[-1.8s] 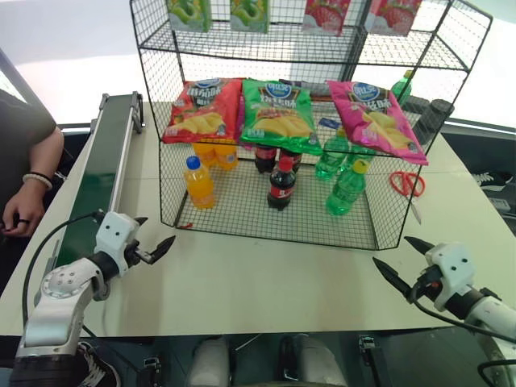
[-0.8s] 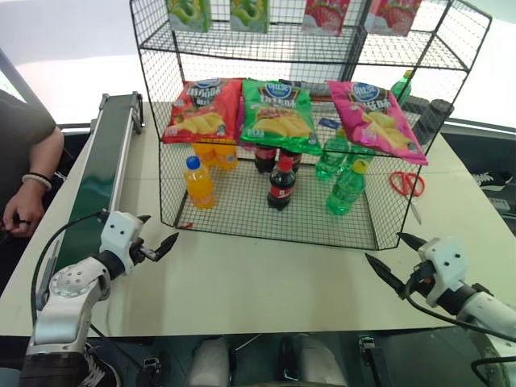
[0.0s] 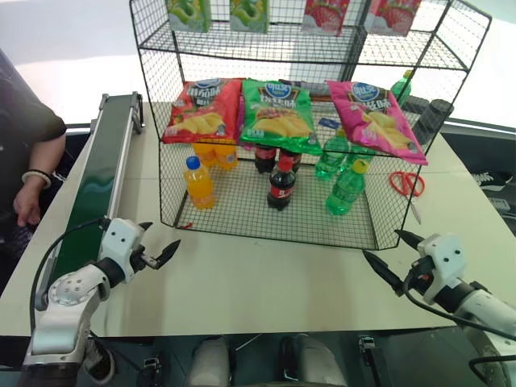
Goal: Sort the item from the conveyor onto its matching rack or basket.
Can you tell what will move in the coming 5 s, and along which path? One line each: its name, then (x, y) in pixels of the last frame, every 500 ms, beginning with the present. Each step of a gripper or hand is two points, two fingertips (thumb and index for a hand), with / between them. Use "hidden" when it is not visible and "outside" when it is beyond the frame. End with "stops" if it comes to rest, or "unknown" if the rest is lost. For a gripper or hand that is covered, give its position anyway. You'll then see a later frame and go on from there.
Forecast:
green soda bottle with yellow cap: (347, 188) (347, 188) (347, 188) (292, 181) (110, 85) (93, 77) (100, 85) (97, 95) (91, 106) (86, 117) (81, 129)
left gripper: (153, 223)/(181, 239) (153, 223)/(181, 240) (155, 221)/(183, 237) (158, 221)/(186, 238) (158, 222)/(186, 239) (103, 210)/(142, 215) (62, 218)/(107, 215) (55, 220)/(100, 215) (55, 219)/(100, 214) (55, 219)/(98, 214) (64, 218)/(106, 216)
right gripper: (361, 249)/(393, 230) (361, 253)/(393, 234) (363, 251)/(395, 233) (363, 249)/(395, 232) (360, 250)/(391, 231) (343, 244)/(374, 224) (319, 243)/(346, 218) (299, 247)/(323, 219) (281, 252)/(302, 220) (265, 256)/(284, 222) (264, 252)/(283, 219)
hand on the left: (17, 211)/(21, 226) outside outside (24, 210)/(29, 225) (25, 208)/(28, 223) (25, 208)/(27, 223) (23, 207)/(25, 223) (16, 207)/(21, 224) (7, 208)/(17, 226) (0, 206)/(14, 226) (0, 208)/(18, 226)
hand on the right: outside (347, 175)/(364, 185) (353, 167)/(370, 171) (289, 148)/(305, 145) (88, 47)/(105, 43) (77, 54)/(90, 49) (45, 79)/(60, 64) outside outside outside outside

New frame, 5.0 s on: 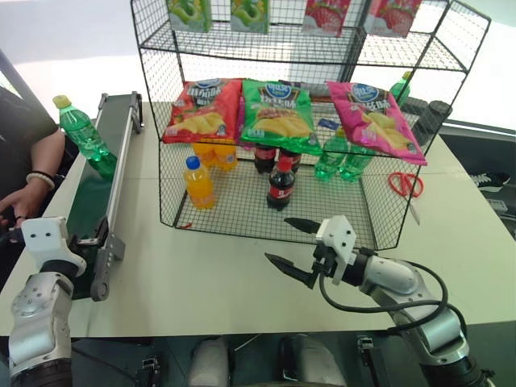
green soda bottle with yellow cap: (81, 129) (76, 145) (70, 160) (62, 179) (51, 200) (48, 204) (139, 199) (235, 204) (257, 206) (278, 208) (315, 194)
left gripper: (64, 218)/(106, 216) (62, 217)/(104, 214) (53, 216)/(96, 211) (46, 217)/(90, 211) (45, 218)/(88, 210) (42, 212)/(85, 205) (136, 206)/(166, 213) (229, 209)/(251, 230) (246, 210)/(265, 239) (263, 211)/(278, 247) (253, 216)/(265, 249)
right gripper: (264, 252)/(283, 219) (264, 252)/(284, 219) (264, 251)/(283, 219) (264, 251)/(283, 219) (264, 251)/(283, 219) (264, 252)/(283, 219) (271, 241)/(291, 208) (271, 230)/(291, 199) (270, 227)/(289, 199) (270, 223)/(288, 199) (302, 205)/(326, 193)
hand on the left: (0, 208)/(18, 226) (1, 216)/(21, 226) (4, 217)/(26, 224) (8, 217)/(30, 223) (8, 217)/(30, 224) (9, 215)/(28, 225) (10, 218)/(24, 229) (6, 225)/(16, 236) (7, 224)/(17, 235) (9, 224)/(18, 234) (12, 226)/(19, 235)

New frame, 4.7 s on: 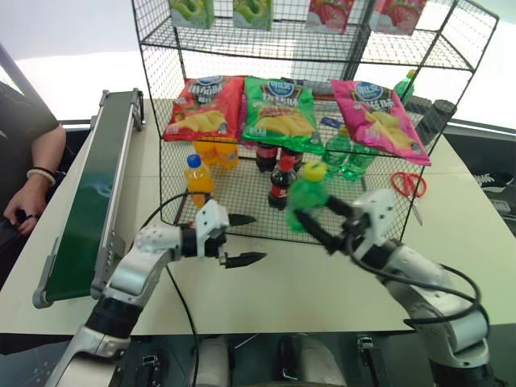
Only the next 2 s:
green soda bottle with yellow cap: (307, 197) (321, 193) (335, 189) (341, 189) (343, 190)
left gripper: (257, 219)/(267, 254) (251, 213)/(265, 246) (244, 207)/(262, 237) (238, 204)/(258, 233) (229, 203)/(249, 230)
right gripper: (293, 210)/(315, 194) (307, 202)/(333, 192) (321, 194)/(351, 190) (329, 201)/(369, 196) (346, 225)/(381, 210)
hand on the left: (14, 223)/(21, 232) (10, 229)/(17, 238) (6, 235)/(14, 243) (3, 235)/(13, 244) (1, 229)/(17, 240)

